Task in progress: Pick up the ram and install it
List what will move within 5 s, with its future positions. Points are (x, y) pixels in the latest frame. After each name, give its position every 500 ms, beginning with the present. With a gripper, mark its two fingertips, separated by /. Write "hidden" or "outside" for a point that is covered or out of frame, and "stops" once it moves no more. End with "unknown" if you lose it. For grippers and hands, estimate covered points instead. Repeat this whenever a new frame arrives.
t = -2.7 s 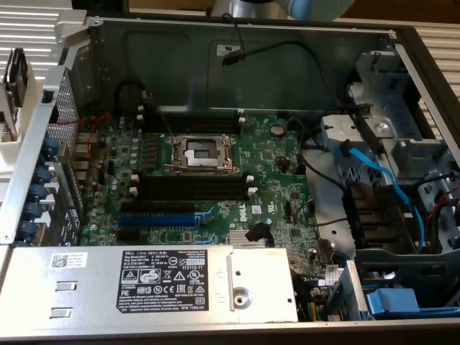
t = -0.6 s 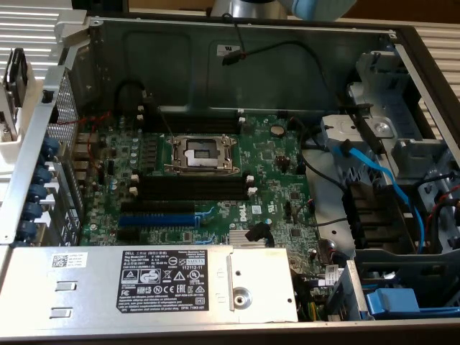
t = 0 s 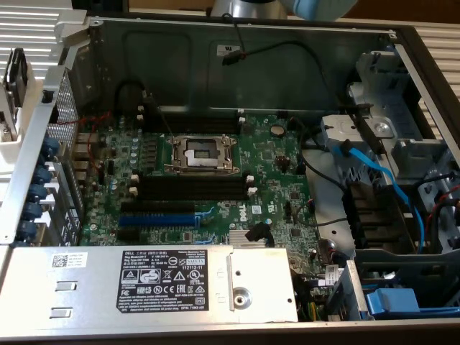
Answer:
green RAM stick: hidden (1, 7) (4, 9) (7, 11) (18, 15) (29, 18) (51, 21) (75, 24) (99, 27) (120, 29) (123, 29)
gripper: outside outside outside outside outside (21, 10)/(21, 12) (48, 13)/(48, 15) (74, 16)/(74, 17) (101, 19)/(101, 20) (121, 20)/(122, 21) (125, 20)/(125, 22)

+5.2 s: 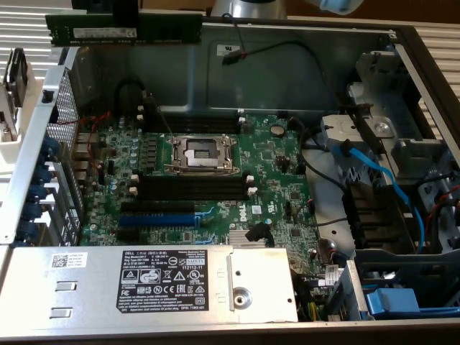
green RAM stick: (124, 29) (130, 30) (136, 31) (143, 32) (150, 32) (158, 34) (168, 36) (180, 38) (186, 39) (188, 33) (188, 29)
gripper: (125, 20)/(125, 22) (131, 21)/(131, 22) (136, 22)/(136, 23) (143, 23)/(143, 24) (149, 23)/(149, 25) (154, 24)/(154, 25) (169, 26)/(169, 27) (180, 28)/(180, 29) (185, 29)/(185, 31) (187, 25)/(187, 27) (187, 19)/(188, 20)

